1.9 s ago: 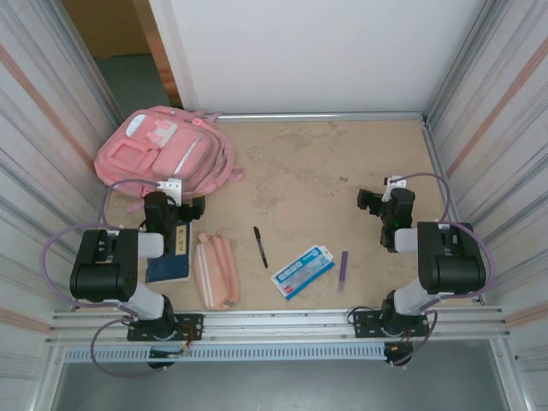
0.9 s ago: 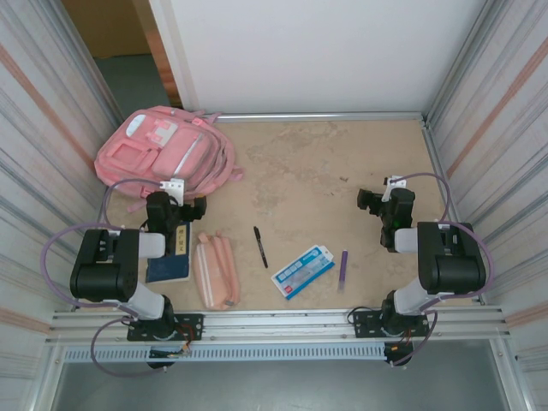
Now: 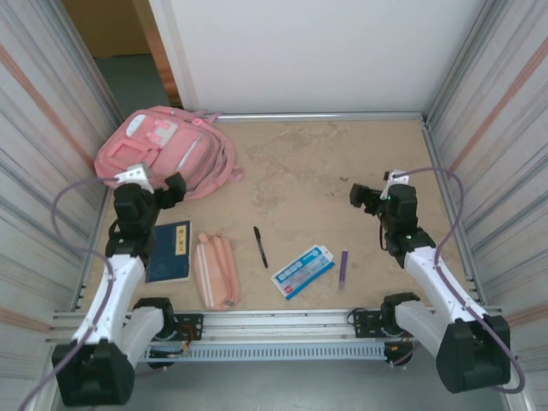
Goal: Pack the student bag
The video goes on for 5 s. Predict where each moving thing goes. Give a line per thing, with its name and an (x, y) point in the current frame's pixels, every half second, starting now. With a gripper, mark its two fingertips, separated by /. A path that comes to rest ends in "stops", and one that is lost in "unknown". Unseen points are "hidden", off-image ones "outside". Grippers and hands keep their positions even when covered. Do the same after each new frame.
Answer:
pink backpack: (165, 152) (165, 152) (165, 152) (165, 152) (169, 153) (219, 158) (230, 165) (240, 172) (252, 176) (269, 171) (286, 165)
robot's left gripper: (147, 182)/(176, 173) (157, 205)/(179, 185) (180, 162)/(207, 154) (197, 155)/(219, 160) (218, 156)/(220, 157) (270, 165)/(270, 165) (272, 165)/(272, 165) (274, 178)/(274, 178) (275, 184)/(275, 184) (271, 177)/(272, 177) (272, 151)/(275, 154)
robot's right gripper: (358, 186)/(387, 191) (322, 208)/(350, 207) (314, 208)/(344, 207) (322, 208)/(352, 206) (325, 210)/(355, 209) (325, 197)/(355, 201) (315, 177)/(341, 186) (303, 174)/(320, 188) (293, 176)/(301, 185) (297, 180)/(297, 180) (300, 187)/(300, 187)

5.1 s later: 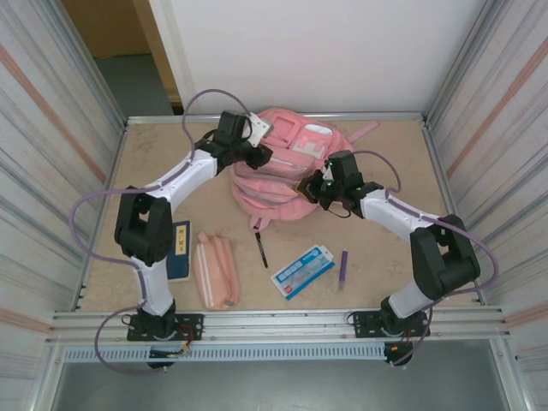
robot's left gripper: (265, 146)/(272, 151) (240, 186)/(257, 184) (241, 204)/(257, 198) (289, 177)/(310, 190) (286, 178)/(301, 190) (295, 178)/(297, 180) (290, 167)/(293, 170) (289, 166)/(292, 169) (289, 164)/(291, 167) (287, 159)/(289, 162) (287, 158)/(289, 160)
robot's right gripper: (297, 189)/(297, 190) (292, 191)/(299, 198) (338, 184)/(350, 190) (347, 188)/(360, 195) (350, 186)/(363, 194) (341, 192)/(352, 200) (327, 195)/(333, 197) (323, 203)/(332, 205) (324, 201)/(334, 200) (327, 198)/(330, 197) (303, 210)/(305, 211)

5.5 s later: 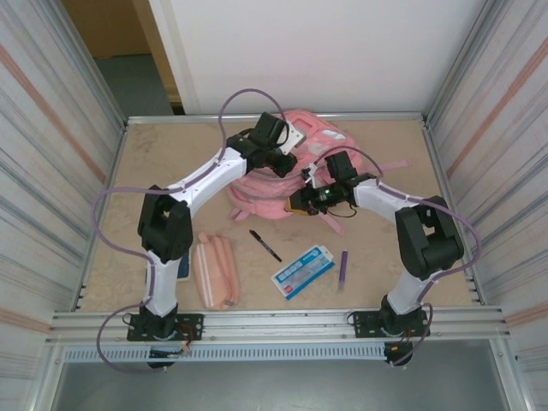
pink backpack: (291, 164) (299, 161) (300, 164) (304, 167) (306, 169) (304, 168) (303, 166) (301, 165) stops
robot's left gripper: (293, 159)/(296, 161) (300, 161)/(302, 163) (301, 161)/(304, 163) (308, 165)/(310, 167) (306, 164)/(308, 167) (305, 164)/(308, 166) (307, 162)/(314, 165) (270, 170)/(283, 173) (262, 215)/(275, 218) (277, 217)/(290, 220) (273, 216)/(287, 219)
robot's right gripper: (285, 208)/(288, 210) (271, 220)/(275, 221) (309, 210)/(319, 210) (311, 213)/(319, 213) (305, 217)/(307, 216) (286, 223)/(287, 223) (283, 221)/(286, 221) (276, 227)/(281, 227) (282, 215)/(295, 215) (298, 205)/(311, 215) (289, 202)/(290, 203)

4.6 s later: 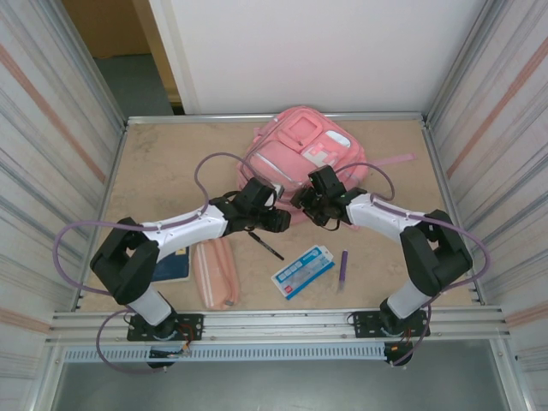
pink backpack: (301, 165) (299, 163) (296, 160) (296, 163) (299, 165) (306, 167) (313, 165) (312, 165) (311, 166) stops
robot's left gripper: (276, 216)/(290, 219) (270, 214)/(284, 217) (264, 204)/(278, 207) (268, 206)/(274, 206) (276, 209)/(276, 209) (272, 213)/(272, 213) (268, 210)/(268, 210) (274, 206)/(285, 210) (276, 206)/(287, 210) (279, 209)/(281, 209) (272, 206)/(272, 206)
robot's right gripper: (294, 203)/(306, 214) (287, 200)/(288, 201) (282, 184)/(282, 184) (280, 186)/(281, 186) (291, 188)/(291, 188) (308, 195)/(308, 196) (334, 190)/(334, 190) (328, 189)/(328, 189) (323, 192)/(323, 192) (323, 191)/(323, 191) (330, 186)/(330, 186)

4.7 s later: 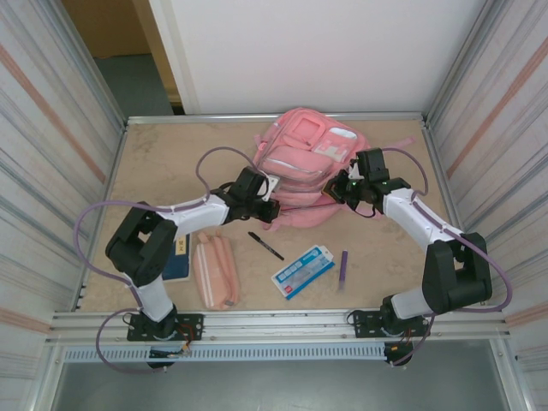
pink backpack: (308, 167) (307, 166) (291, 167) (271, 173) (272, 175) (274, 174) (277, 174) (288, 176) stops
robot's left gripper: (279, 209)/(280, 209) (265, 205)/(265, 205) (279, 216)/(279, 216) (281, 221)/(281, 222) (289, 223)/(290, 224) (298, 222)/(298, 222) (297, 223)/(297, 223) (271, 223)/(271, 223) (300, 223)/(300, 223) (299, 229)/(299, 229) (260, 214)/(260, 214)
robot's right gripper: (324, 191)/(324, 191) (329, 184)/(329, 184) (331, 183)/(331, 183) (327, 183)/(335, 193) (315, 192)/(324, 203) (304, 206)/(312, 219) (311, 214)/(311, 214) (335, 203)/(336, 206) (321, 205)/(329, 223) (316, 220)/(317, 222) (319, 212)/(320, 214)

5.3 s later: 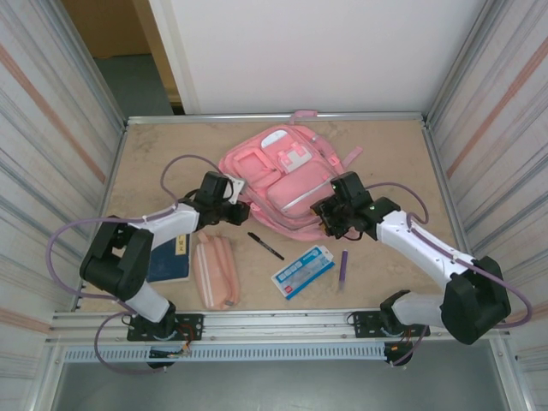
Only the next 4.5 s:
pink backpack: (288, 182) (288, 182) (288, 182) (288, 182) (288, 182) (285, 181) (281, 178) (284, 178) (282, 173) (281, 173)
robot's left gripper: (248, 209)/(251, 210) (255, 209)/(266, 215) (281, 215)/(291, 223) (274, 214)/(290, 231) (300, 198)/(315, 217) (304, 204)/(304, 204) (275, 160)/(275, 161) (276, 176)/(277, 177) (252, 164)/(263, 173) (179, 214)/(204, 209)
robot's right gripper: (313, 213)/(319, 224) (340, 212)/(353, 224) (335, 229)/(350, 236) (353, 232)/(370, 240) (361, 230)/(377, 240) (356, 231)/(370, 241) (349, 212)/(362, 221) (325, 218)/(338, 224) (296, 241)/(310, 241) (236, 243)/(250, 241)

